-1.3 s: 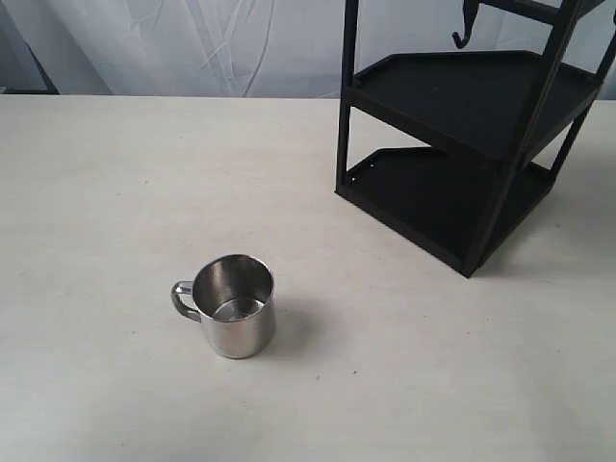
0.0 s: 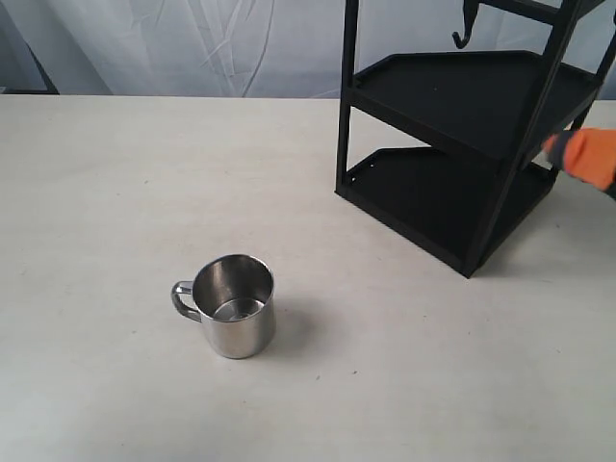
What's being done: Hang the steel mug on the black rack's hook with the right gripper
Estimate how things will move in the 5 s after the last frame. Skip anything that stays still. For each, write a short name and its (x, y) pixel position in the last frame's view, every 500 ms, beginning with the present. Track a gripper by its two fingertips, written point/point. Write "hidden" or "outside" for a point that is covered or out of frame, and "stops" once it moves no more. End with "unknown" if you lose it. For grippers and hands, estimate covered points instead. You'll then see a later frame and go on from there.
steel mug: (232, 306) (232, 306) (232, 306) (240, 303) (246, 295) (244, 273) (355, 183) (449, 104) (449, 101) (446, 119) (449, 130)
robot's right gripper: (573, 145)/(573, 145) (323, 221)/(323, 221) (263, 270)/(307, 255) (263, 260)/(287, 252) (276, 277)/(279, 276) (296, 265)/(300, 267) (431, 215)/(432, 219) (485, 153)/(484, 157) (491, 144)/(490, 148) (468, 124)/(468, 129) (483, 160)/(484, 164)

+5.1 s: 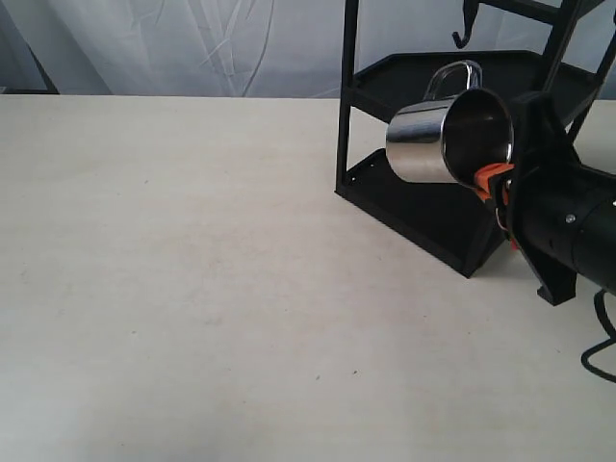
steel mug: (449, 132) (441, 90) (457, 107) (452, 110) (446, 106) stops
robot's right gripper: (487, 172)/(488, 176) (479, 133)/(480, 137) (504, 154)/(505, 158) (488, 156)/(501, 192) (498, 129)/(512, 166) (524, 92)/(533, 115) (566, 113)/(566, 113) outside outside outside outside

